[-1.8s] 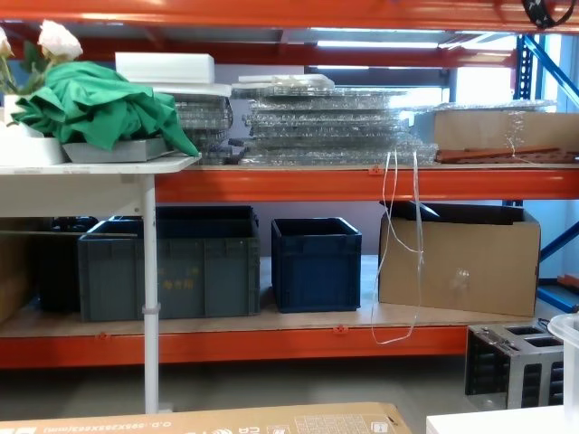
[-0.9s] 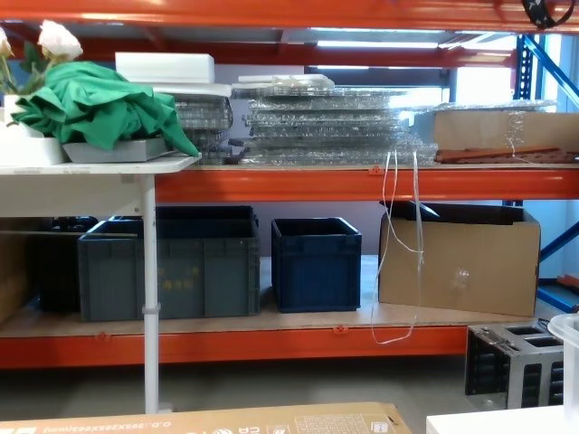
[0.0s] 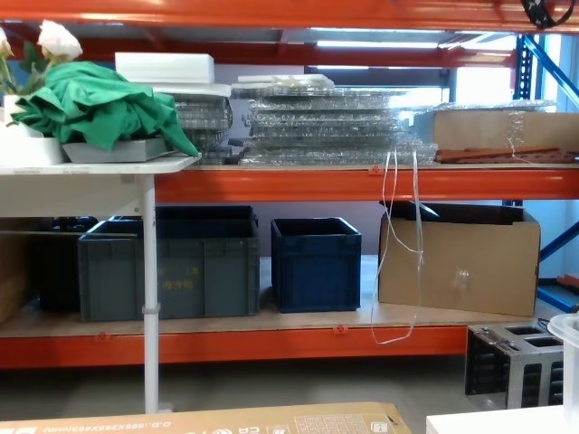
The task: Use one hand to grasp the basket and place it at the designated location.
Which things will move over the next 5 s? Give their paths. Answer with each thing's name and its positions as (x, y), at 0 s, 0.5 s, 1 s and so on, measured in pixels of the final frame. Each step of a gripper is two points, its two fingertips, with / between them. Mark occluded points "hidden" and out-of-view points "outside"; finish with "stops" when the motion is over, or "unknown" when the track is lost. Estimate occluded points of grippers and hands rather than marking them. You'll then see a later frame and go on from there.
clear plastic basket with brown handle: (570, 362) (570, 362) (570, 362) (570, 362) (571, 361) (571, 360) (570, 354) (568, 335) (557, 313) (537, 310) (517, 308)

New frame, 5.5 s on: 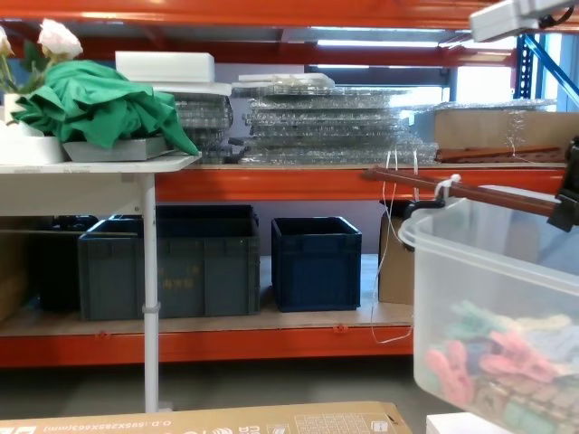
clear plastic basket with brown handle: (498, 306) (476, 317) (454, 324) (433, 332) (413, 341) (393, 351) (380, 365) (366, 379) (356, 392) (350, 404) (353, 411)
robot's right gripper: outside/(559, 221) (542, 240)/(518, 231) (501, 254)/(476, 245) (471, 274)/(445, 267) (443, 297)/(416, 291) (418, 318)/(391, 313) (393, 346)/(364, 341) (379, 377)/(350, 372) (373, 411)/(344, 407) (369, 432)/(339, 429) outside

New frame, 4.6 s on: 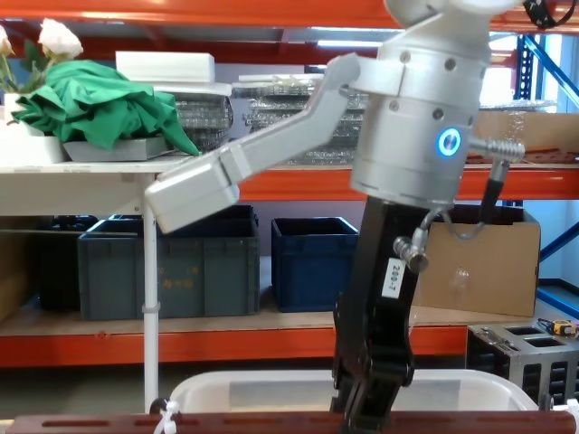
clear plastic basket with brown handle: (348, 407) (354, 412) (356, 417) stops
robot's right gripper: outside outside outside outside outside outside (435, 405)/(317, 378) (446, 371)/(330, 337) (466, 323)/(352, 281) (470, 331)/(355, 289) (469, 339)/(355, 300)

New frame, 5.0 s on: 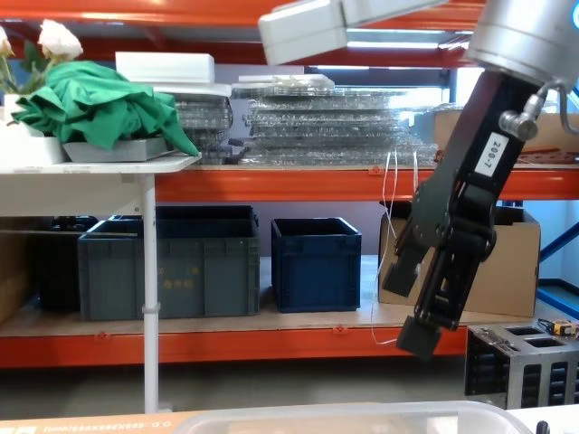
clear plastic basket with brown handle: (353, 420) (353, 420) (353, 420) (353, 420) (353, 420) (353, 420) (353, 420) (355, 419) (358, 417) (368, 399) (387, 376)
robot's right gripper: (469, 341)/(354, 302) (463, 389)/(345, 359) outside/(334, 427) outside outside outside outside outside outside outside (427, 380)/(400, 376)

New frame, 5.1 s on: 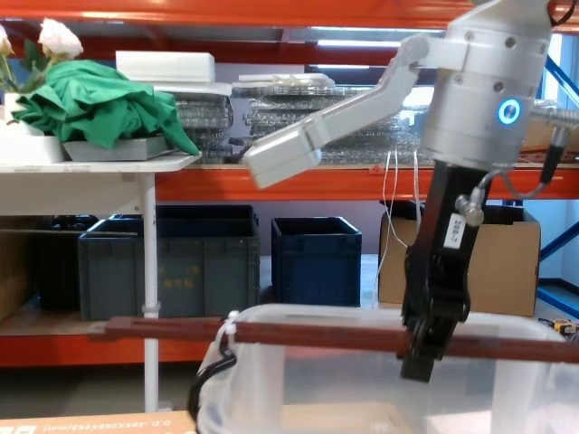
clear plastic basket with brown handle: (390, 373) (416, 354) (446, 337) (472, 328) (497, 325) (525, 325) (546, 329) (556, 333) (561, 348) (563, 359) (563, 364)
robot's right gripper: (431, 374)/(404, 369) (461, 330)/(436, 323) (495, 291)/(472, 283) (538, 270)/(516, 261) outside/(561, 257) outside outside outside outside outside outside

